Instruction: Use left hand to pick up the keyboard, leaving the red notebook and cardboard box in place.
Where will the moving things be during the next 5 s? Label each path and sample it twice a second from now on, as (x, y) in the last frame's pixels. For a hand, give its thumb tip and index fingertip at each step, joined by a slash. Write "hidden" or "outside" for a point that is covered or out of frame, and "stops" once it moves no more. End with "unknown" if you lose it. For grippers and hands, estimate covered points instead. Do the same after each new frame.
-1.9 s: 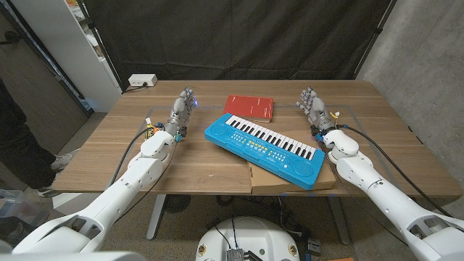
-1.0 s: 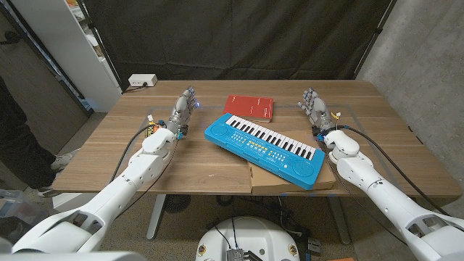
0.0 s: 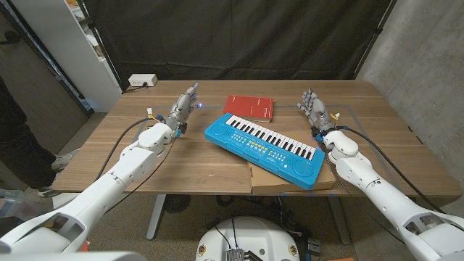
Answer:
left robot hand: (197, 83)/(195, 90) (204, 84)/(200, 90) (207, 84)/(201, 91) (207, 84)/(204, 93) (209, 88)/(207, 97) (210, 90)/(211, 102) (211, 92)/(213, 105) (214, 95)/(216, 107) (217, 97)/(221, 110) (222, 99)/(226, 114) (228, 104)/(228, 119)

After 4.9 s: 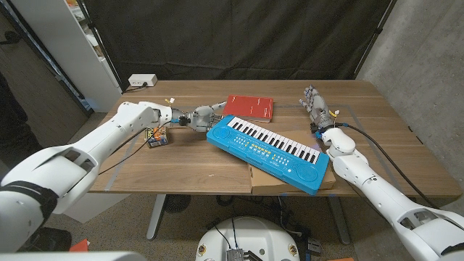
blue toy piano keyboard: (268, 152) (269, 152) (270, 152) (267, 148) (267, 143) (269, 141) (272, 139) (272, 134) (268, 127) (262, 118) (260, 108)
left robot hand: (226, 102)/(228, 118) (233, 109)/(229, 123) (236, 123)/(231, 128) (234, 123)/(230, 127) (233, 120)/(230, 124) (234, 118)/(230, 121) (235, 115)/(231, 118) (233, 109)/(229, 112) (229, 102)/(224, 104) (223, 94)/(218, 95) (219, 86)/(214, 85)
right robot hand: (299, 100)/(305, 89) (299, 98)/(306, 87) (300, 97)/(306, 86) (301, 97)/(307, 86) (301, 96)/(307, 85) (302, 95)/(308, 83) (304, 92)/(309, 80) (304, 90)/(310, 78) stops

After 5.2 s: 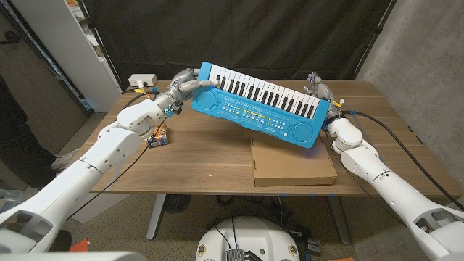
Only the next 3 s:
blue toy piano keyboard: (260, 104) (257, 94) (255, 85) (251, 77) (246, 73) (240, 70) (236, 67)
left robot hand: (218, 83)/(212, 81) (215, 75)/(207, 71) (209, 67)/(199, 62) (203, 61)/(190, 55) (196, 57)/(183, 49) (189, 54)/(175, 44) (184, 53)/(169, 42)

